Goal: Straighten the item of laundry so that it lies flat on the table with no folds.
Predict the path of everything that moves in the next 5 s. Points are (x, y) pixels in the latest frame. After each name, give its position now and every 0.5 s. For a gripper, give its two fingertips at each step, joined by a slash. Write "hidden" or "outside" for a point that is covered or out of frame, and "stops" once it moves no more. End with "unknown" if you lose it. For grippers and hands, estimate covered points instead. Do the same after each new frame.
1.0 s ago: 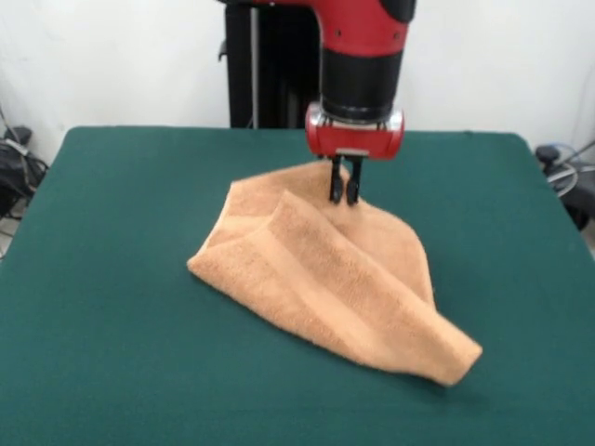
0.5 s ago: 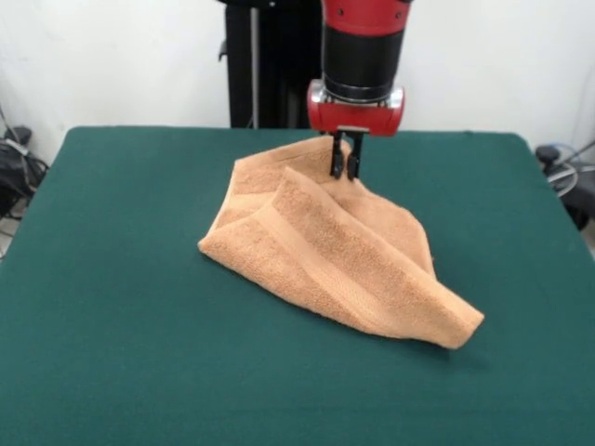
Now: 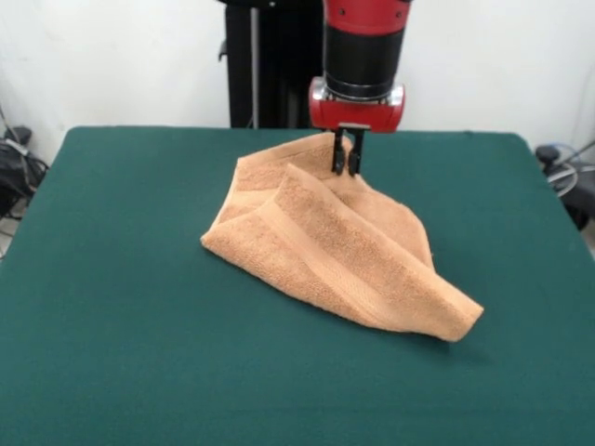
orange towel: (338, 235) (352, 199) (360, 166) (345, 192) (346, 196) (343, 208) (342, 243) (341, 250) stops
gripper: (349, 173)/(349, 173) (355, 154)/(355, 154) (359, 84)/(359, 84) (355, 84)/(355, 84) (356, 95)/(356, 95) (358, 110)/(354, 109) (383, 132)/(343, 130) (383, 135)/(342, 133) (379, 148)/(339, 147) (382, 194)/(344, 194) (402, 222)/(366, 223)

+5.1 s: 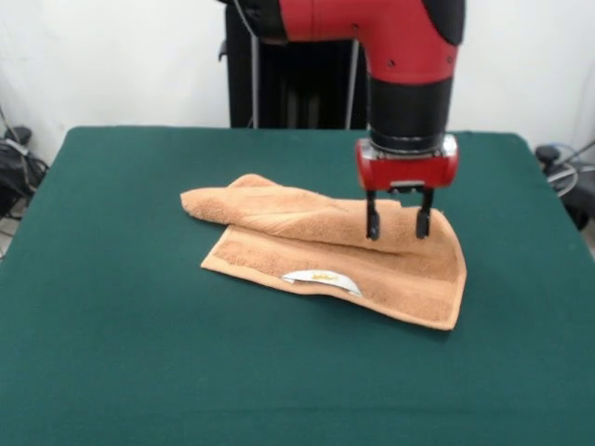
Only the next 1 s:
gripper: (417, 233)/(381, 235) (431, 245)/(396, 248) (431, 244)/(396, 247)

